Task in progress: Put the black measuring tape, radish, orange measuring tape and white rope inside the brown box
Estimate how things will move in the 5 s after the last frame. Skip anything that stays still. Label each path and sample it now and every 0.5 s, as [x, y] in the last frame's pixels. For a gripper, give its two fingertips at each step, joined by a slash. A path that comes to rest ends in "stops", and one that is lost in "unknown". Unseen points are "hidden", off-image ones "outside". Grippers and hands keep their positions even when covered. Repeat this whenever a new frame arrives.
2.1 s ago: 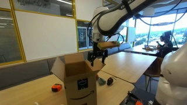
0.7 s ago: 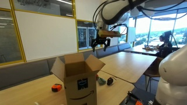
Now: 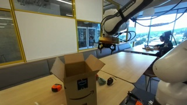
black measuring tape: [110, 81] [110, 81] [110, 81] [110, 81] [110, 81] [110, 81] [110, 81] [110, 80] [108, 71] [101, 58] [93, 48]
gripper: [111, 54]/[101, 53] [115, 64]/[107, 62] [116, 72]/[109, 68] [114, 78]/[108, 74] [113, 81]/[107, 77] [113, 82]/[107, 79] [111, 82]/[109, 80] [112, 81]/[109, 80] [110, 71]/[107, 70] [104, 58]/[101, 57] [95, 46]/[91, 45]

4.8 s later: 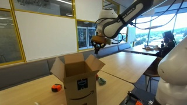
black measuring tape: [97, 50] [89, 47] [85, 54] hidden hidden hidden hidden hidden hidden hidden hidden
gripper: [99, 50]/[95, 49] [90, 45]/[86, 45] [87, 54]/[83, 53] [89, 64]/[84, 64] [89, 71]/[85, 71] [91, 70]/[81, 70] [92, 64]/[82, 64] [98, 48]/[88, 46] [112, 41]/[102, 39] [121, 49]/[112, 48] [118, 60]/[111, 59]

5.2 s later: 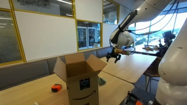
red plush radish with green leaves: [100, 80] [100, 80] [100, 80] [100, 80] [100, 80] [100, 80] [101, 78] [102, 75] [103, 73] [104, 63] [98, 53]
gripper: [115, 63]/[108, 62] [109, 66]/[103, 65] [106, 69]/[100, 69] [102, 73]/[97, 73] [101, 76]/[95, 76] [101, 78]/[95, 78] [99, 79]/[95, 79] [98, 78]/[97, 78] [102, 72]/[101, 72] [103, 63]/[102, 63] [98, 52]/[97, 52]

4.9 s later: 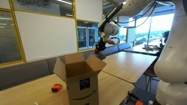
brown cardboard box: [82, 82] [82, 82] [82, 82] [82, 82] [83, 82] [84, 82] [86, 81] [92, 80] [98, 78] [105, 76] [112, 74]
red plush radish with green leaves: [99, 54] [95, 46] [90, 51] [86, 57] hidden hidden hidden hidden hidden hidden hidden
gripper: [99, 53]/[98, 53] [94, 44]/[93, 44] [88, 48]/[87, 48] [84, 57]/[82, 57] [83, 68]/[81, 68] [86, 77]/[83, 78] [90, 80]/[82, 81] [97, 78]/[89, 82] [103, 76]/[95, 80] [110, 72]/[103, 75] [117, 68]/[109, 70]

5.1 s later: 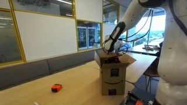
gripper: [116, 66]/[109, 68] [108, 56]/[101, 57] [97, 52]/[89, 53] [87, 56]/[78, 59] [79, 66]/[69, 69] [75, 79]/[66, 83] [69, 85]/[60, 90] [63, 84]/[54, 89] [61, 83]/[52, 86] stops

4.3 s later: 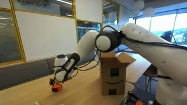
orange measuring tape: [57, 88] [57, 88] [56, 88] [57, 87] [58, 86] [60, 84] [63, 78] [68, 65] [73, 52] [83, 45] [92, 40]
gripper: [62, 83]/[53, 86] [63, 83]/[54, 86] [61, 84]/[52, 86] [61, 86]/[52, 88] [60, 86]/[52, 88] [62, 85]/[55, 87] [65, 77]/[58, 79] [68, 63]/[62, 63] [77, 51]/[70, 51] [87, 44]/[80, 43] [95, 39]/[88, 38]

